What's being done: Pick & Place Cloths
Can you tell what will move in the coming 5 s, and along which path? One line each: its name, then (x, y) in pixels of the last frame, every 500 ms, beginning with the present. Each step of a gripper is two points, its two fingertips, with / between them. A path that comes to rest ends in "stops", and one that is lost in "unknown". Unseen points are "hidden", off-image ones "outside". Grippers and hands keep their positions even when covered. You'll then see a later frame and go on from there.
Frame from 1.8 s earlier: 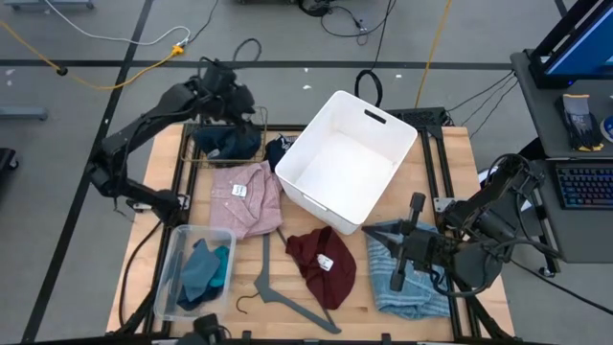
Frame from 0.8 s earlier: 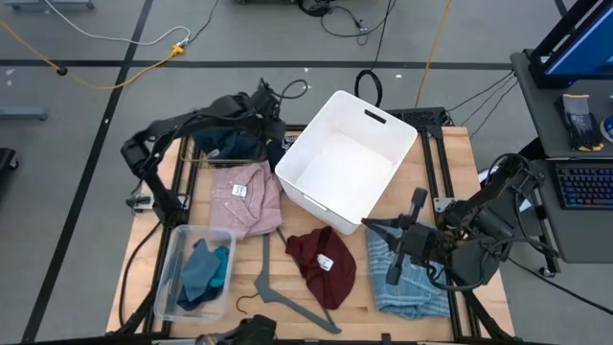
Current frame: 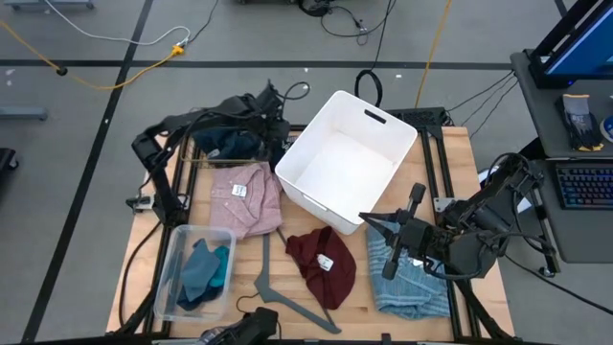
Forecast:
navy printed shirt: (279, 151) (279, 151) (279, 151) (279, 151) (279, 150) (281, 141) (287, 116) (252, 102) (217, 87) (200, 83) (208, 94)
robot's left gripper: (283, 139)/(279, 154) (283, 139)/(279, 154) (285, 137)/(283, 152) (286, 142)/(283, 154) (284, 141)/(284, 141) (287, 112)/(287, 113) (287, 72)/(287, 72) (260, 43)/(260, 43) outside outside outside

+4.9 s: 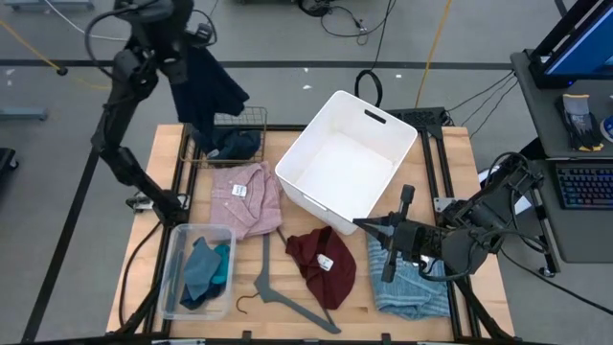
navy printed shirt: (206, 91) (217, 107) (228, 123) (233, 134) stops
robot's left gripper: outside (198, 24)/(198, 24) (211, 69)/(211, 69) (226, 103)/(226, 103) (244, 96)/(244, 96) (244, 131)/(244, 131) (243, 139)/(243, 139) (242, 135)/(246, 140) (231, 111)/(242, 122) (239, 118)/(249, 131) (271, 176)/(271, 196)

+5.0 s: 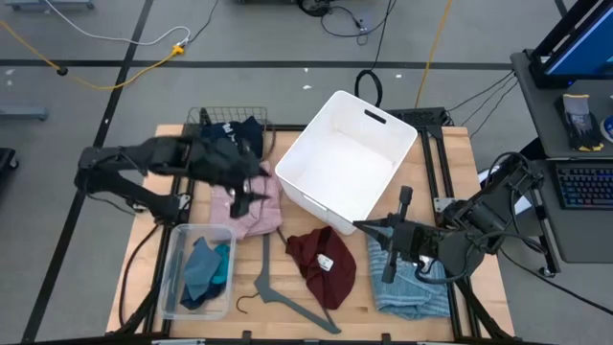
robot's left gripper: (271, 176)/(271, 196) (291, 216)/(288, 236) (301, 235)/(298, 255) (306, 241)/(304, 261) (309, 250)/(309, 268) (312, 254)/(311, 272) (313, 247)/(312, 265) (309, 243)/(309, 259) (310, 245)/(310, 246) (311, 249)/(311, 249) (313, 234)/(313, 234)
robot's right gripper: (353, 223)/(353, 223) (356, 234)/(356, 234) (371, 252)/(371, 252) (391, 268)/(391, 268) (401, 253)/(401, 253) (402, 252)/(402, 252) (403, 250)/(403, 250) stops

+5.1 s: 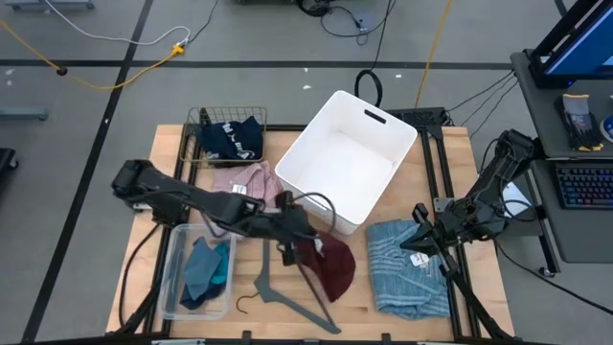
maroon cloth: (323, 261) (299, 224) (289, 231) (269, 247) (248, 229) (226, 158) (224, 119) (229, 110) (217, 106) (216, 108) (220, 120)
robot's left gripper: (311, 229)/(311, 229) (291, 197)/(291, 197) (268, 206)/(268, 206) (239, 239)/(239, 239) (253, 164)/(253, 164) (218, 95)/(218, 95) (200, 65)/(200, 65) (202, 51)/(202, 51) (184, 46)/(184, 46) (190, 51)/(190, 51) (199, 92)/(199, 92)

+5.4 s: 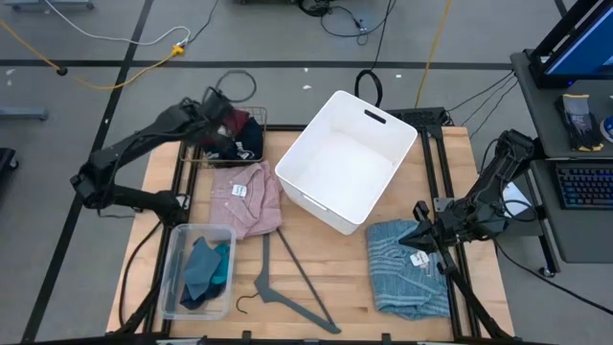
robot's left gripper: (210, 121)/(210, 121) (210, 141)/(210, 141) (215, 142)/(219, 144) (215, 134)/(228, 140) (222, 118)/(237, 125) (249, 148)/(258, 161) (249, 181)/(261, 190) (248, 186)/(260, 198) (223, 188)/(238, 196) (220, 188)/(235, 194) (215, 192)/(231, 194)

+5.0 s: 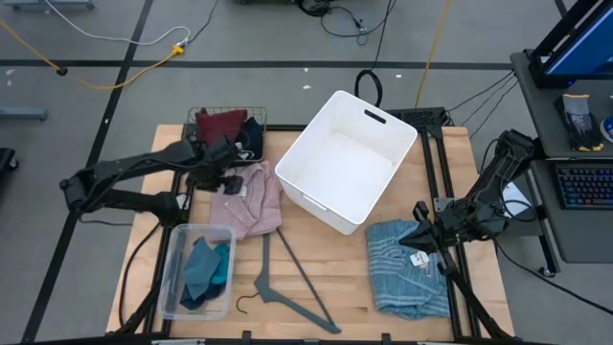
pink buttoned shirt: (246, 199) (246, 199) (246, 199) (246, 199) (246, 198) (246, 198) (242, 184) (236, 166) (230, 149) (236, 115) (243, 92)
robot's left gripper: (215, 192)/(231, 194) (209, 187)/(225, 189) (207, 190)/(225, 192) (213, 200)/(232, 199) (216, 200)/(229, 200) (226, 197)/(227, 197) (230, 187)/(231, 187) (225, 180)/(226, 180) (217, 141)/(217, 141) (210, 86)/(210, 87) (220, 32)/(220, 32)

